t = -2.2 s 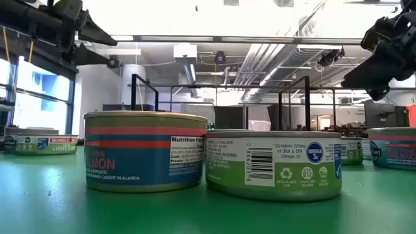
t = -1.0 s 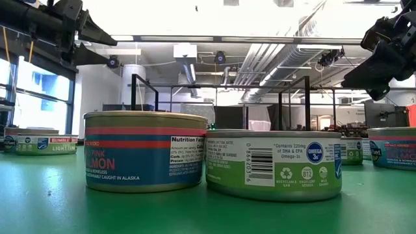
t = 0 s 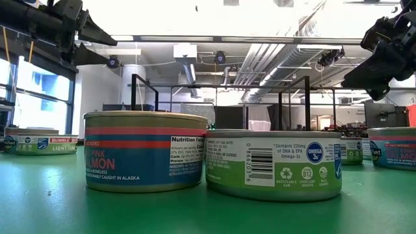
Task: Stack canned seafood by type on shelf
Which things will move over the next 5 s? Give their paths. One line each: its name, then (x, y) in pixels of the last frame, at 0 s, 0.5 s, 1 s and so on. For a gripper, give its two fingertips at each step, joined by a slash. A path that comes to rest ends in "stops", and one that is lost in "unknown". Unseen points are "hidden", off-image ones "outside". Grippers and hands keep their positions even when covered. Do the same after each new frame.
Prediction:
robot's left gripper: (109, 61)/(117, 45) (109, 61)/(117, 45) (109, 61)/(117, 45) (109, 61)/(117, 45) (109, 61)/(117, 45) (110, 59)/(116, 47) (110, 59)/(116, 47) (111, 60)/(116, 44) (120, 64)/(121, 44) (121, 73)/(123, 53) (124, 93)/(124, 81)
robot's right gripper: (346, 79)/(343, 84) (344, 80)/(341, 84) (314, 39)/(313, 46) (276, 61)/(273, 65) (268, 113)/(254, 115) (247, 152)/(241, 148) (219, 157)/(216, 153) (197, 149)/(200, 148) (196, 149)/(201, 151) (172, 142)/(178, 142) (170, 139)/(175, 140)

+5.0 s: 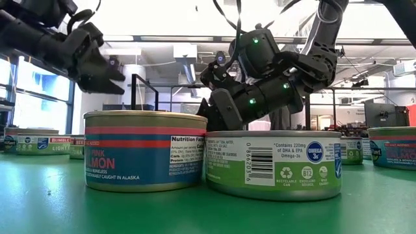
robot's left gripper: (124, 93)/(124, 81) (124, 117)/(116, 113) (149, 128)/(143, 130) (171, 133)/(167, 135) (165, 115)/(158, 118) (149, 138)/(136, 140) (159, 161)/(147, 167) (165, 156)/(155, 161) (169, 154)/(159, 158) (163, 151)/(153, 155) (142, 119)/(135, 122)
robot's right gripper: (170, 139)/(175, 140) (170, 140)/(176, 141) (172, 144)/(177, 144) (174, 148)/(178, 149) (175, 148)/(179, 152) (175, 150)/(179, 151) (178, 152)/(179, 152) (178, 151)/(179, 148) (174, 143)/(178, 145) (173, 145)/(180, 145) (188, 131)/(194, 130)

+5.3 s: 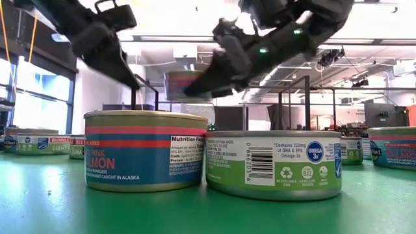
blue and pink salmon can: (188, 86) (170, 103) (163, 116) hidden hidden hidden hidden hidden hidden hidden hidden
robot's left gripper: (140, 86)/(139, 86) (120, 54)/(124, 50) (120, 53)/(123, 50) (120, 53)/(123, 50) (120, 54)/(124, 50) (120, 55)/(125, 50) (125, 60)/(131, 54) (125, 61)/(131, 56) (124, 62)/(130, 58) stops
robot's right gripper: (185, 91)/(194, 97) (163, 105)/(177, 109) (160, 118)/(174, 120) (167, 124)/(183, 126) (166, 124)/(182, 127) (168, 126)/(182, 127) (177, 129)/(189, 129) (185, 120)/(195, 120) (188, 118)/(193, 116) (187, 114)/(187, 114) (177, 107)/(177, 107)

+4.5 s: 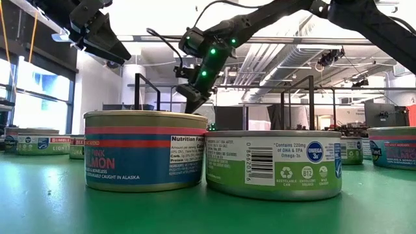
green and white tuna can: (274, 165) (274, 165) (274, 165) (274, 165) (274, 165) (274, 165) (274, 165) (274, 165) (274, 165) (265, 161) (252, 154)
blue and pink salmon can: (146, 151) (146, 151) (146, 151) (146, 151) (146, 151) (146, 151) (146, 151) (146, 151) (146, 151) (141, 151) (135, 151)
robot's left gripper: (124, 62)/(130, 58) (124, 62)/(129, 59) (124, 62)/(129, 59) (124, 62)/(129, 59) (124, 62)/(129, 58) (120, 55)/(123, 50) (114, 51)/(115, 49) (144, 68)/(136, 61) (172, 78)/(148, 63) (191, 100)/(175, 87) (196, 92)/(180, 77)
robot's right gripper: (187, 114)/(187, 114) (177, 107)/(177, 107) (177, 119)/(177, 119) (176, 119)/(176, 119) (174, 102)/(177, 103) (191, 48)/(193, 50) (238, 34)/(235, 36) (313, 3)/(303, 21) (370, 5)/(315, 66) (304, 127)/(266, 129) (230, 114)/(240, 110)

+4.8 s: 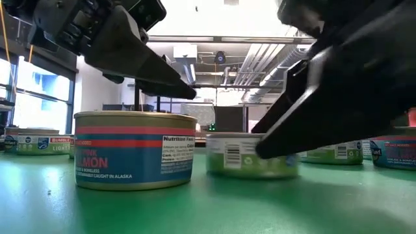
green and white tuna can: (252, 155) (252, 152) (242, 152) (237, 151) (235, 151) (231, 151) (226, 151) (222, 151) (220, 151) (215, 151) (211, 151)
green and white tuna can: (328, 151) (328, 151) (328, 151) (328, 151) (328, 151) (328, 151) (328, 151) (330, 151) (338, 151) (344, 151) (348, 151)
robot's left gripper: (194, 95)/(178, 81) (200, 95)/(185, 81) (210, 142)/(199, 135) (217, 157)/(207, 155) (214, 160)/(206, 159) (210, 160)/(202, 159) (190, 156)/(184, 158) (186, 159)/(179, 161) (186, 158)/(178, 161) (189, 156)/(183, 158) (188, 157)/(182, 159)
robot's right gripper: (256, 150)/(254, 134) (275, 92)/(277, 96) (276, 160)/(278, 152) (253, 163)/(253, 153) (242, 161)/(240, 152) (237, 167)/(238, 159) (251, 163)/(254, 157) (234, 174)/(243, 158) (226, 167)/(235, 158) (233, 145)/(236, 149) (214, 152)/(221, 149)

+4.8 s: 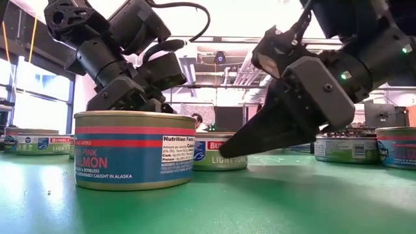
green and white tuna can: (212, 151) (210, 151) (209, 151) (207, 150) (210, 148) (206, 144) (209, 145) (218, 149) stops
robot's left gripper: (187, 158)/(181, 160) (189, 156)/(184, 158) (175, 143)/(172, 146) (177, 143)/(174, 145) (179, 141)/(177, 143) (183, 138)/(181, 139) (183, 153)/(179, 156) (183, 152)/(181, 155) (185, 150)/(183, 153) (194, 145)/(192, 146) (197, 143)/(196, 144)
robot's right gripper: (217, 153)/(223, 150) (209, 151)/(219, 150) (220, 157)/(232, 153) (223, 157)/(229, 153) (216, 157)/(226, 154) (208, 153)/(221, 148) (210, 150)/(223, 148) (224, 161)/(233, 157) (233, 144)/(243, 141) (216, 147)/(226, 144) (218, 151)/(228, 149)

